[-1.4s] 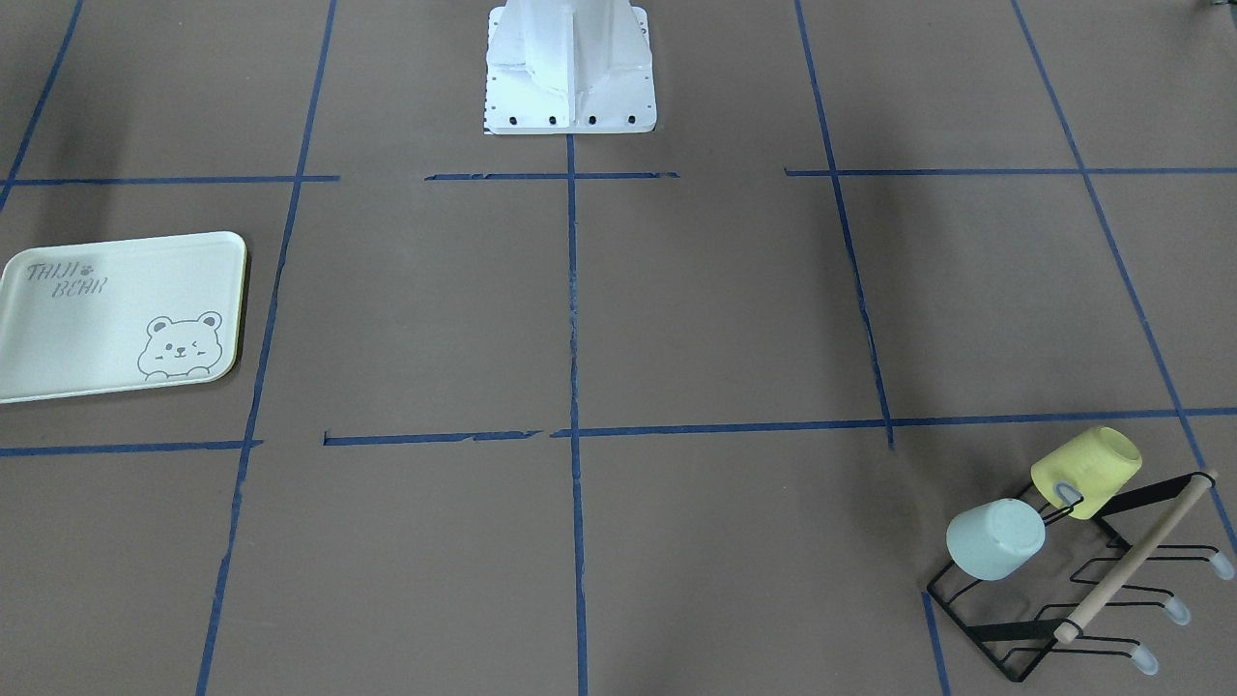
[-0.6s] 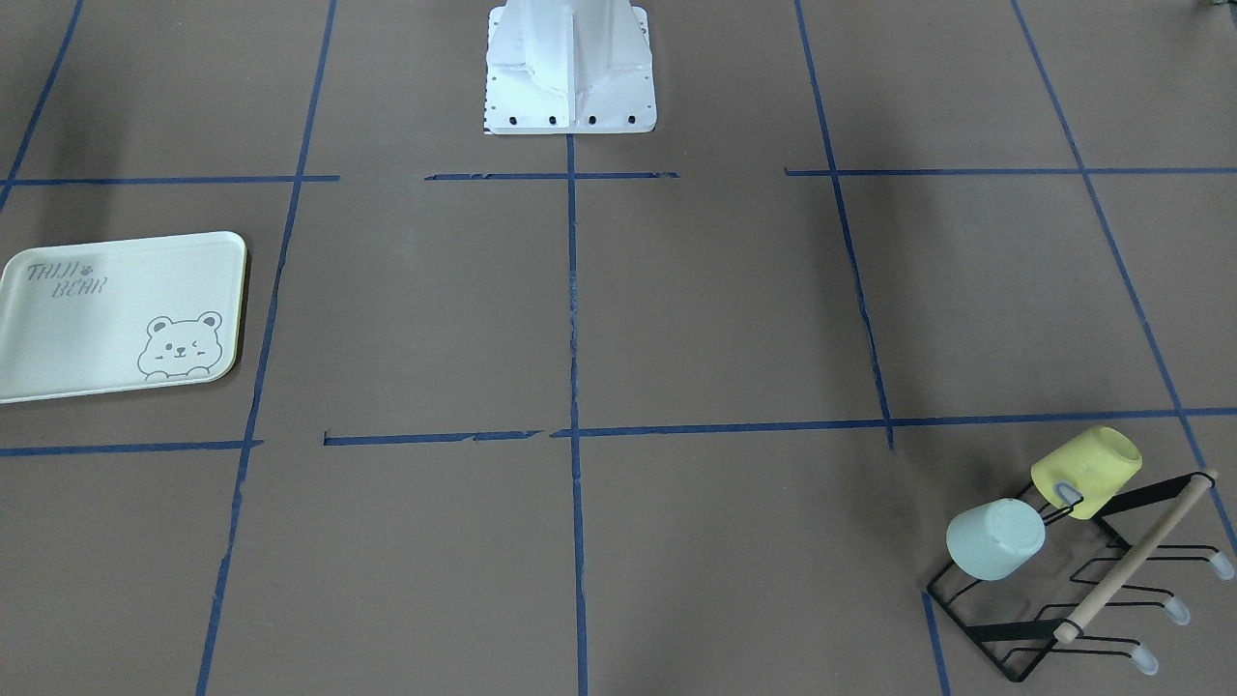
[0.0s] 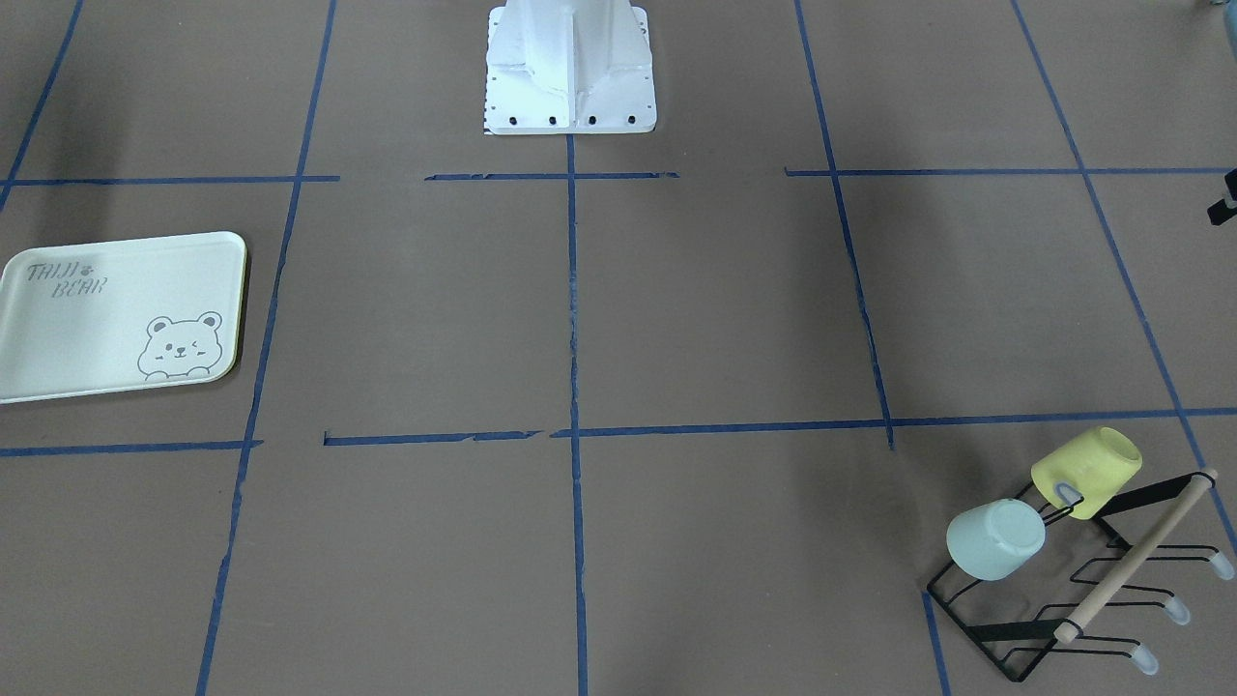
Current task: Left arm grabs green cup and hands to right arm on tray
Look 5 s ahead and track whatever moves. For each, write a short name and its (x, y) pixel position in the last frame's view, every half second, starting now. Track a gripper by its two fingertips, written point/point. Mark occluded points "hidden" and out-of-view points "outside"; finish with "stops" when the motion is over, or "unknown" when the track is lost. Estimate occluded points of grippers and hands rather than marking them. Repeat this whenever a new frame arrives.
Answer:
pale green cup: (995, 537) (995, 537) (995, 537) (995, 537) (995, 537) (995, 537) (995, 537) (997, 537) (1009, 536) (1021, 534) (951, 450)
robot's left gripper: outside/(1214, 217) (1194, 294)/(1125, 297) (1094, 401)/(1015, 425) (1064, 480)/(982, 508) (1075, 518)/(996, 545) (1053, 513)/(975, 539) (1033, 510)/(959, 533) (1035, 513)/(964, 535) (1042, 517)/(972, 539) (1056, 518)/(1002, 535) (1090, 398)/(1029, 416)

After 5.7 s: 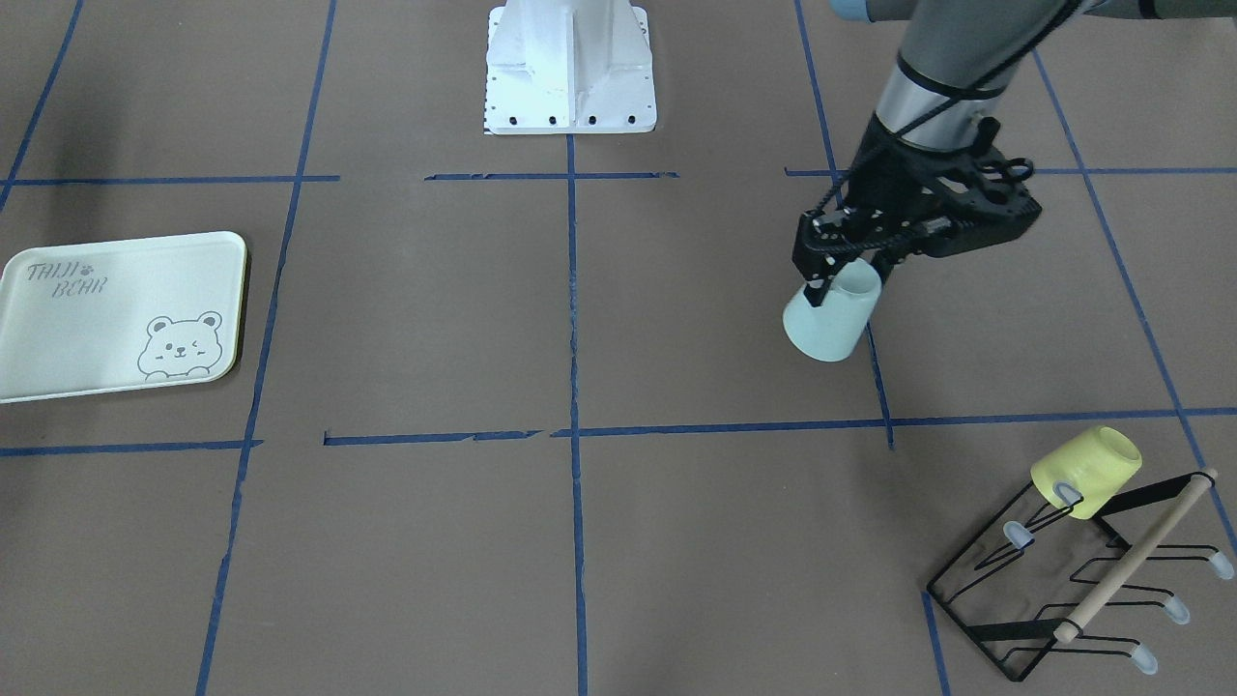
pale green cup: (833, 311) (672, 252) (607, 177) (558, 100) (544, 69) (537, 46) (530, 23) stops
robot's left gripper: (877, 289)/(825, 303) (701, 231)/(662, 237) (625, 162)/(598, 153) (577, 102)/(571, 79) (567, 72)/(570, 48) (556, 49)/(559, 24) (547, 31)/(549, 7) (542, 36)/(545, 12) (539, 32)/(542, 8) (539, 27)/(541, 2) (547, 34)/outside
robot's right gripper: outside (55, 223)/outside (215, 194)/(162, 233) (363, 97)/(331, 155) outside/(438, 51) outside/(474, 21) outside/(484, 20) outside/(493, 19) outside outside outside

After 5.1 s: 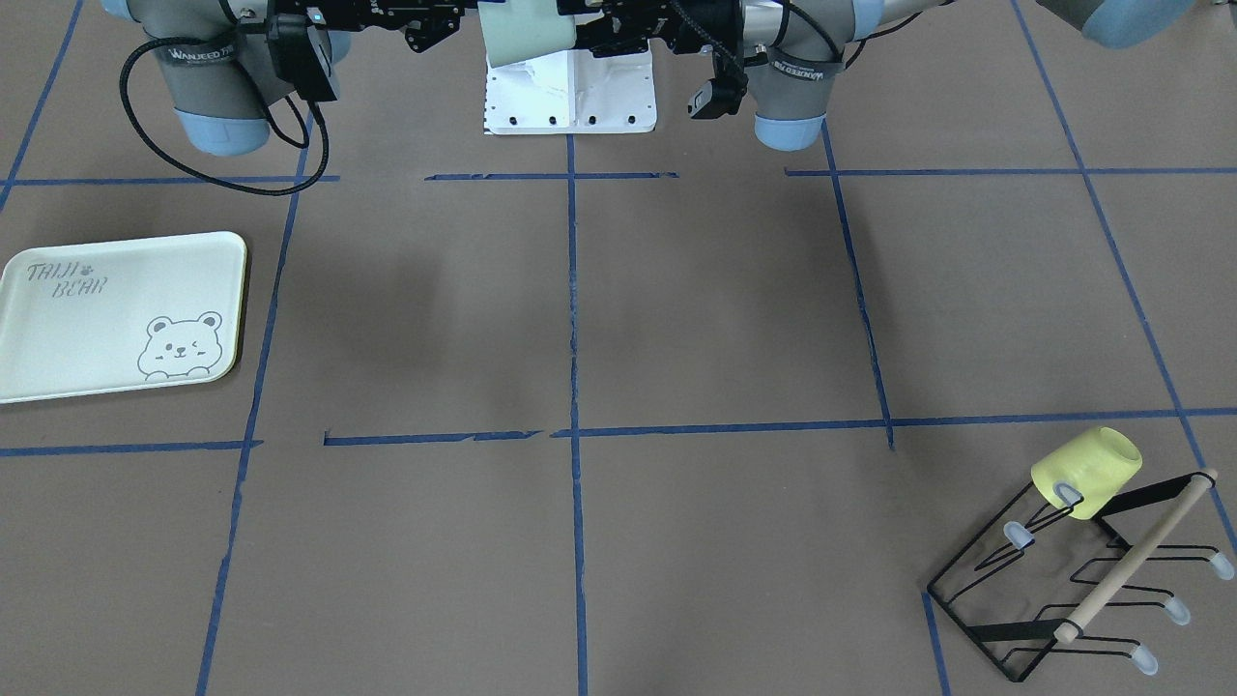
pale green cup: (526, 25) (430, 100) (334, 174) (207, 233) (79, 292) (54, 307) (69, 304) (85, 300) stops
robot's left gripper: (548, 36)/(556, 0) (554, 48)/(562, 13) (566, 109)/(572, 81) (594, 200)/(588, 189) (633, 264)/(607, 258) (650, 280)/(619, 278) (651, 280)/(620, 278) (649, 278)/(618, 275) (648, 277)/(616, 273) (680, 268)/(639, 267) (854, 242)/(782, 249)
robot's right gripper: outside (467, 27)/(467, 30) (321, 151)/(320, 153) (174, 258)/(173, 259) (65, 296)/(62, 297) (64, 291)/(61, 291) (94, 302)/(91, 302) (102, 301)/(99, 301) (126, 295)/(85, 300) (100, 256)/(8, 269) outside

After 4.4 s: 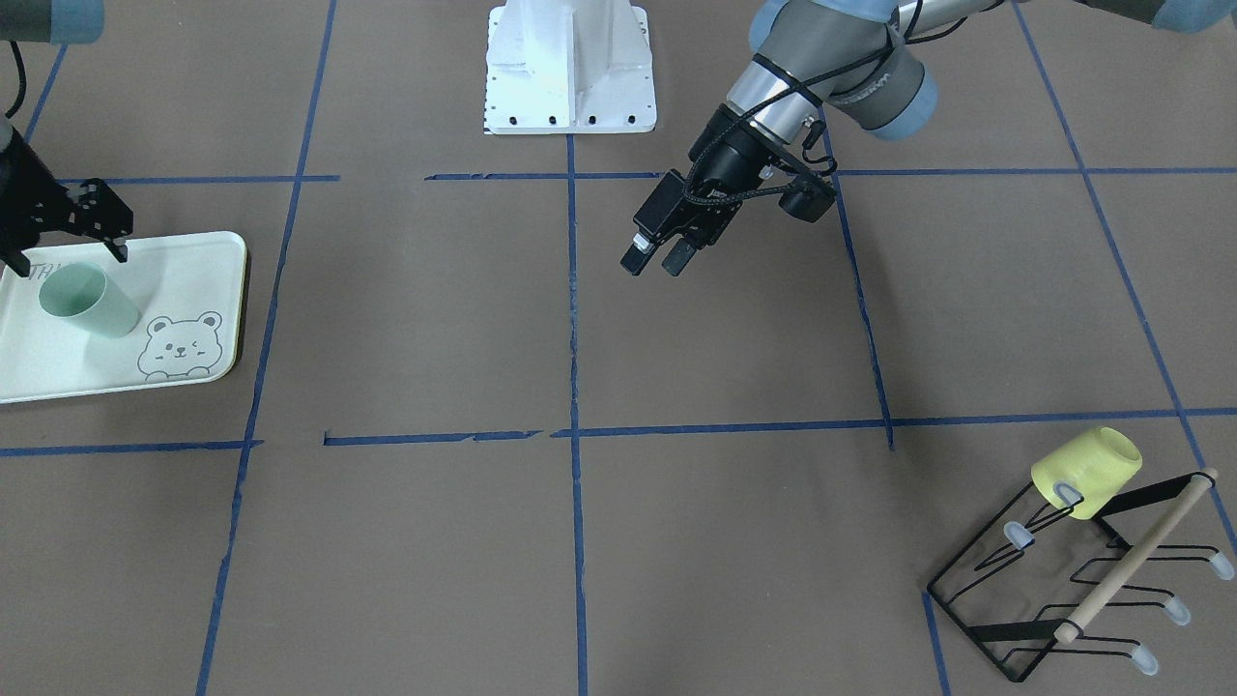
robot's left gripper: (668, 272)/(631, 271) (821, 244)/(753, 250) (1074, 242)/(981, 244) outside/(1167, 180) outside/(1212, 150) outside/(1229, 158) outside outside outside outside outside
robot's right gripper: (116, 261)/(28, 274) outside outside outside outside outside outside outside outside outside outside

